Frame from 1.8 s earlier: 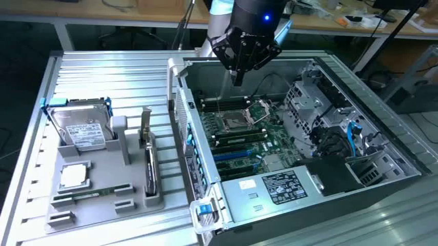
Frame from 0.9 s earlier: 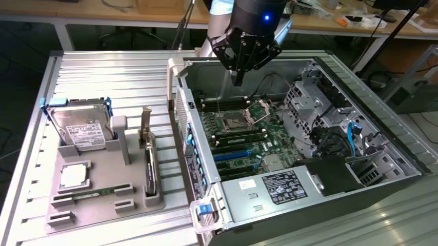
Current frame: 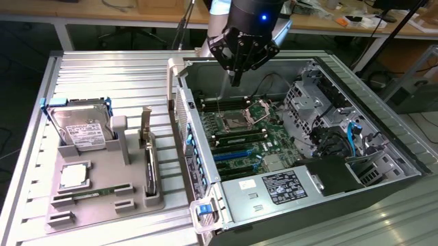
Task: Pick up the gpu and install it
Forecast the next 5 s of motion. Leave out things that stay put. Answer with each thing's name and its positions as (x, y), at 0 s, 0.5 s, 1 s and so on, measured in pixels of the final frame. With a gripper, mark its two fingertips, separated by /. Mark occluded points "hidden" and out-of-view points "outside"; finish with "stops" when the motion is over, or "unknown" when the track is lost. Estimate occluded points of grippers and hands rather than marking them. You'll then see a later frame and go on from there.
gripper: (234, 82)/(233, 82) (230, 82)/(230, 82) (226, 82)/(226, 82) (224, 82)/(224, 82) (223, 83)/(223, 83) (221, 83)/(221, 83) (219, 83)/(219, 83) (218, 83)/(217, 83) (216, 83)/(216, 83) stops

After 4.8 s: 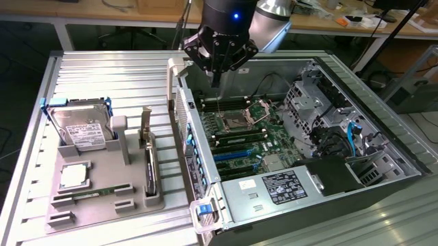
gripper: (214, 83)/(213, 83) (212, 83)/(212, 83) (210, 83)/(210, 83) (208, 83)/(208, 83) (206, 83)/(206, 83) (205, 83)/(205, 83) (203, 84)/(203, 84) (202, 84)/(202, 84) (201, 84)/(200, 84) (199, 84)/(199, 84) (197, 84)/(197, 84)

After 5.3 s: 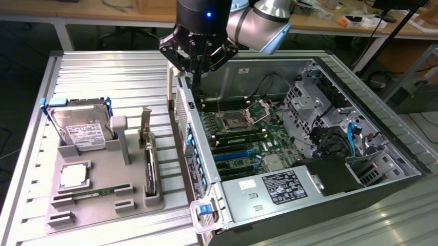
gripper: (195, 84)/(195, 84) (191, 84)/(191, 84) (188, 84)/(187, 84) (185, 85)/(185, 85) (183, 85)/(182, 85) (180, 85)/(179, 85) (177, 85)/(177, 85) (175, 85)/(174, 85) (172, 85)/(172, 85) (169, 85)/(169, 85) (167, 86)/(166, 86)

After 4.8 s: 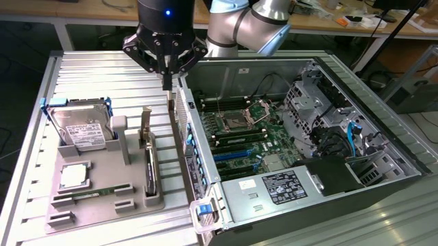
gripper: (168, 85)/(167, 85) (165, 86)/(165, 86) (162, 86)/(162, 86) (159, 86)/(159, 86) (156, 86)/(156, 86) (153, 86)/(153, 86) (151, 86)/(151, 86) (149, 86)/(148, 86) (146, 87)/(146, 87) stops

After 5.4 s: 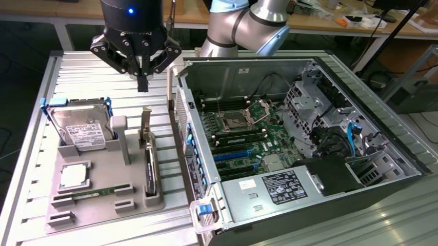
gripper: (143, 87)/(142, 87) (143, 87)/(142, 87) (147, 87)/(138, 87) (156, 86)/(129, 86) (156, 86)/(129, 86) (156, 87)/(129, 87) (155, 88)/(128, 88) (155, 89)/(128, 89) (155, 90)/(128, 90) (155, 92)/(128, 92) (156, 96)/(129, 96)

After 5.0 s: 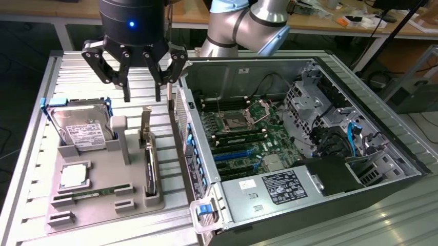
gripper: (156, 96)/(129, 96) (156, 99)/(129, 100) (157, 104)/(130, 105) (157, 105)/(130, 105) (157, 105)/(130, 106) (158, 107)/(131, 108) (159, 110)/(132, 111) (159, 112)/(132, 113) (160, 113)/(133, 114) stops

